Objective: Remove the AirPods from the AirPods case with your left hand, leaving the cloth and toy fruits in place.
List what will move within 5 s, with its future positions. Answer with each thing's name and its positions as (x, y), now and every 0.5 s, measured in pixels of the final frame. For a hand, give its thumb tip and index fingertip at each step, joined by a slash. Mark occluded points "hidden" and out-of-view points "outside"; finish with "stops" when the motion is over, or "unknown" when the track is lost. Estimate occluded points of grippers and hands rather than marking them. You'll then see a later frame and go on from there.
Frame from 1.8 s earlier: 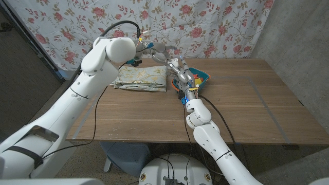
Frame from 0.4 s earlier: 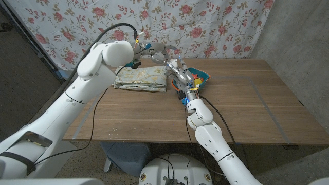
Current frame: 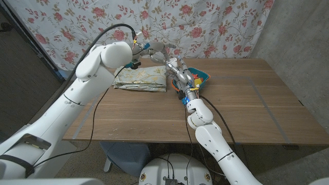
white AirPods case: (172, 63) (171, 62) (171, 63) (172, 63) (173, 64) (177, 63) (180, 63) (181, 62) (180, 61) (180, 60) (180, 58)
white AirPod earbud: (169, 61) (167, 61) (166, 60) (165, 58) (162, 58) (160, 61) (157, 66) (155, 75) (154, 82) (154, 88) (155, 93)
white AirPod earbud: (174, 61) (173, 60) (173, 61) (174, 61) (176, 62) (179, 61) (182, 60) (184, 60) (182, 59) (182, 58) (182, 56)
left hand: (167, 62)/(168, 59) (165, 61)/(167, 58) (164, 60)/(166, 57) (163, 57)/(164, 55) (161, 57)/(163, 55) (159, 60)/(160, 58) (157, 66)/(158, 63) (155, 74)/(155, 71) (153, 81)/(154, 79) (153, 88)/(155, 85) (154, 93)/(156, 90)
right hand: (169, 64)/(178, 58) (168, 64)/(178, 57) (169, 64)/(178, 57) (170, 65)/(179, 58) (172, 65)/(181, 59) (175, 65)/(184, 59) (178, 64)/(187, 58) (179, 63)/(189, 58) (179, 63)/(188, 57) (178, 61)/(187, 55) (178, 60)/(187, 54)

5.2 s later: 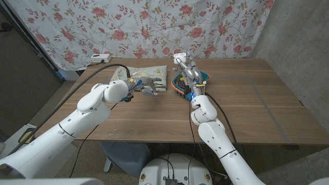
white AirPod earbud: (156, 95) (155, 97) (153, 100) (152, 102) (150, 102) (149, 103) stops
left hand: (154, 94)/(156, 92) (153, 97)/(155, 95) (152, 100)/(154, 98) (151, 102)/(153, 99) (149, 102)/(152, 100) (148, 103)/(151, 100) (148, 102)/(152, 98) (154, 92)/(156, 88) (158, 81)/(158, 76) (158, 71)/(157, 66) (158, 61)/(156, 57)

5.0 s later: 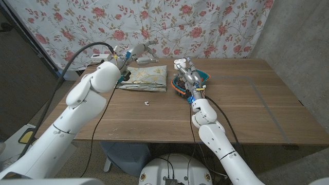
white AirPods case: (180, 64) (178, 64) (175, 64) (172, 63) (169, 63) (166, 63) stops
white AirPod earbud: (182, 62) (180, 62) (177, 61) (174, 61) (170, 60) (168, 60) stops
left hand: (158, 61)/(156, 57) (157, 57)/(155, 52) (159, 54)/(156, 51) (161, 54)/(159, 50) (164, 53)/(161, 49) (167, 49)/(161, 50) (171, 45)/(161, 52) (173, 46)/(161, 55) (174, 48)/(161, 56) (175, 50)/(162, 56) (176, 52)/(164, 57)
right hand: (178, 65)/(187, 59) (176, 66)/(185, 59) (173, 66)/(182, 58) (170, 65)/(179, 57) (167, 65)/(176, 57) (164, 65)/(174, 57) stops

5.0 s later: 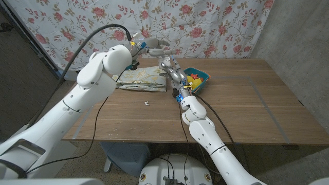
left hand: (176, 52)/(164, 57) (176, 53)/(165, 58) (177, 54)/(166, 58) (175, 57)/(167, 58) (173, 59)/(167, 58) (171, 60)/(168, 58) (169, 61)/(168, 58) stops

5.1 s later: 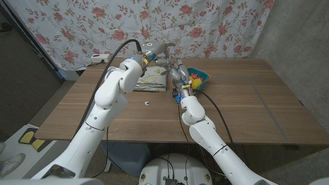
white AirPods case: (167, 63) (167, 63) (167, 63) (168, 62) (169, 62) (169, 61) (171, 60) (174, 59) (177, 58) (180, 58) (185, 56)
white AirPod earbud: hidden hidden (169, 60) (169, 58) (169, 57) (168, 54) (165, 54) (161, 56) (157, 60) (153, 63) (153, 69)
left hand: (169, 62)/(170, 59) (169, 61)/(169, 58) (169, 61)/(169, 57) (168, 59)/(169, 56) (168, 57)/(169, 54) (166, 55)/(168, 52) (163, 54)/(165, 51) (160, 56)/(161, 53) (156, 60)/(157, 57) (152, 63)/(153, 60) (152, 70)/(153, 67)
right hand: (168, 66)/(174, 58) (168, 66)/(174, 58) (168, 66)/(174, 58) (168, 65)/(175, 58) (169, 64)/(175, 58) (168, 64)/(176, 57) (170, 63)/(177, 56) (173, 62)/(180, 56) (176, 62)/(184, 55) (179, 61)/(187, 54) (182, 60)/(192, 53)

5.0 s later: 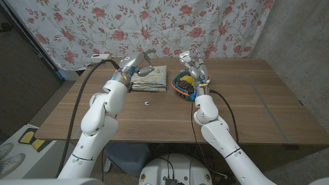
white AirPod earbud: (153, 69) (150, 71) (148, 75) (147, 79) (146, 84) (145, 87) (144, 90) (142, 93) (141, 95) (140, 96) (141, 99)
left hand: (152, 70)/(153, 67) (149, 71)/(149, 68) (147, 75)/(148, 72) (146, 79)/(147, 76) (145, 84)/(146, 81) (144, 87)/(145, 84) (142, 90)/(143, 87) (141, 93)/(142, 90) (139, 95)/(141, 93) (139, 97)/(141, 94) (140, 100)/(141, 97)

